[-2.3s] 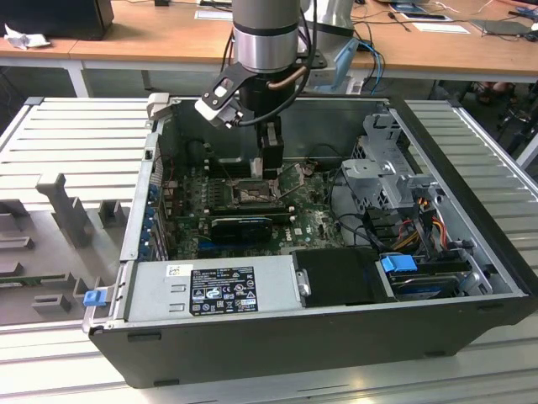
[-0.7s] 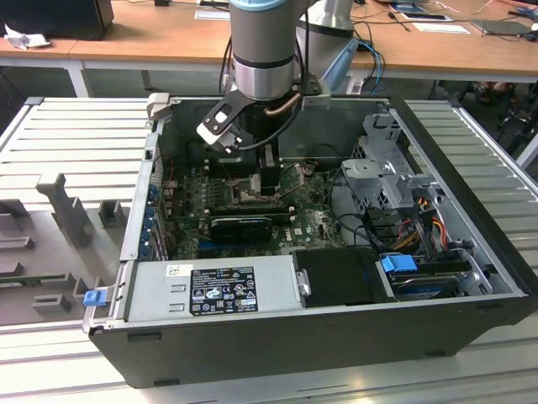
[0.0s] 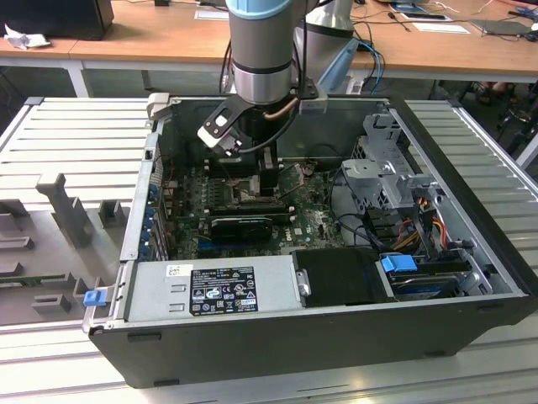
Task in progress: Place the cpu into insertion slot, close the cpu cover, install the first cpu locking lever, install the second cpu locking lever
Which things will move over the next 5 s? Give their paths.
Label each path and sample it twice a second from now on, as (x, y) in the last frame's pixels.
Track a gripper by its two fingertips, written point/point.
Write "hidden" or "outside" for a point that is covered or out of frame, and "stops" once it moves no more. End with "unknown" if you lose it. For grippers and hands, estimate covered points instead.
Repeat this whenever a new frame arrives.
gripper: (266, 196)/(264, 178) (265, 193)/(262, 176) (260, 195)/(257, 178) (258, 196)/(255, 179) (256, 198)/(253, 181) stops

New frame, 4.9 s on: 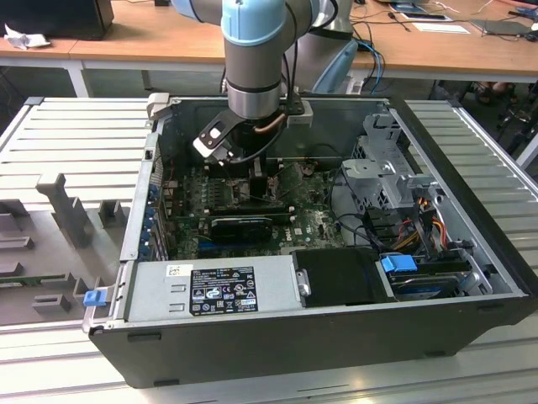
gripper: (256, 202)/(254, 182) (256, 201)/(254, 182) (257, 197)/(254, 178) (256, 195)/(255, 182) (256, 190)/(256, 187) (256, 187)/(256, 187) (256, 186)/(256, 186) (260, 186)/(260, 186) (261, 186)/(261, 185) stops

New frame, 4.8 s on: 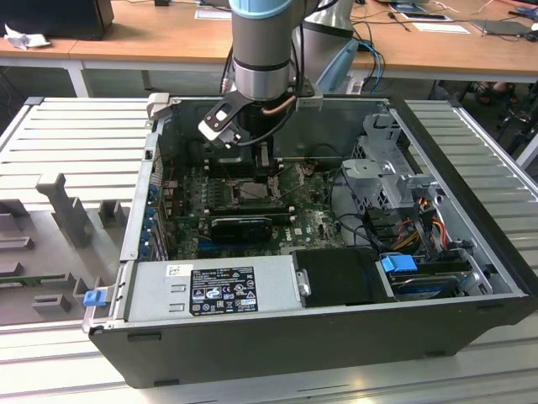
gripper: (261, 183)/(261, 183) (262, 181)/(262, 181) (263, 179)/(263, 179) (263, 177)/(263, 176) (265, 176)/(265, 176) (266, 174)/(266, 173) (269, 172)/(269, 171) (272, 171)/(272, 171) (276, 171)/(276, 171) (279, 171)/(279, 171) (281, 171)/(281, 171)

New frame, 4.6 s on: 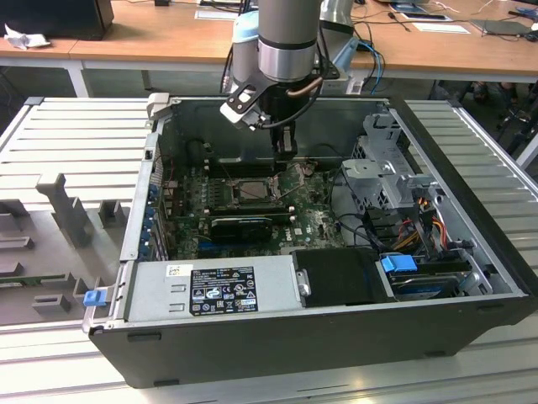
gripper: (280, 171)/(280, 171) (282, 171)/(282, 171) (284, 171)/(284, 171) (286, 171)/(286, 170) (288, 170)/(288, 170) (290, 170)/(290, 170) (293, 170)/(293, 170) (296, 170)/(296, 170) (299, 170)/(299, 170) (304, 170)/(304, 170) (312, 170)/(312, 170)

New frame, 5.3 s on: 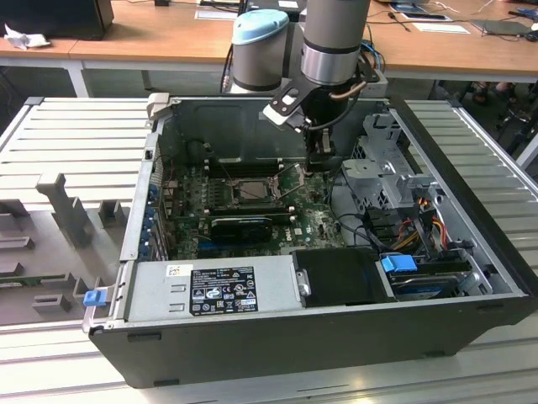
metal CPU socket cover: (289, 180) (289, 180) (289, 180) (288, 179) (285, 178) (282, 177) (279, 176) (278, 176) stops
gripper: (312, 172)/(312, 171) (314, 176)/(314, 176) (309, 177)/(309, 177) (306, 176)/(306, 176) (301, 176)/(301, 176) (299, 176)/(299, 176) (294, 177)/(294, 176) (292, 177)/(291, 176) (289, 177)/(289, 176) stops

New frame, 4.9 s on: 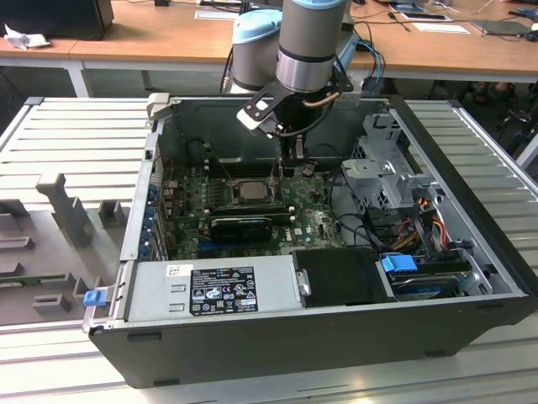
metal CPU socket cover: (274, 175) (272, 175) (268, 176) (264, 178) (261, 182) (258, 186) (255, 189) stops
gripper: (286, 177)/(286, 176) (284, 177)/(284, 177) (282, 177)/(282, 177) (280, 177)/(280, 177) (277, 177)/(277, 177) (275, 177)/(275, 177) (273, 177)/(273, 177) (267, 178)/(267, 178) (261, 180)/(261, 180) (256, 181)/(256, 181) (254, 181)/(254, 181)

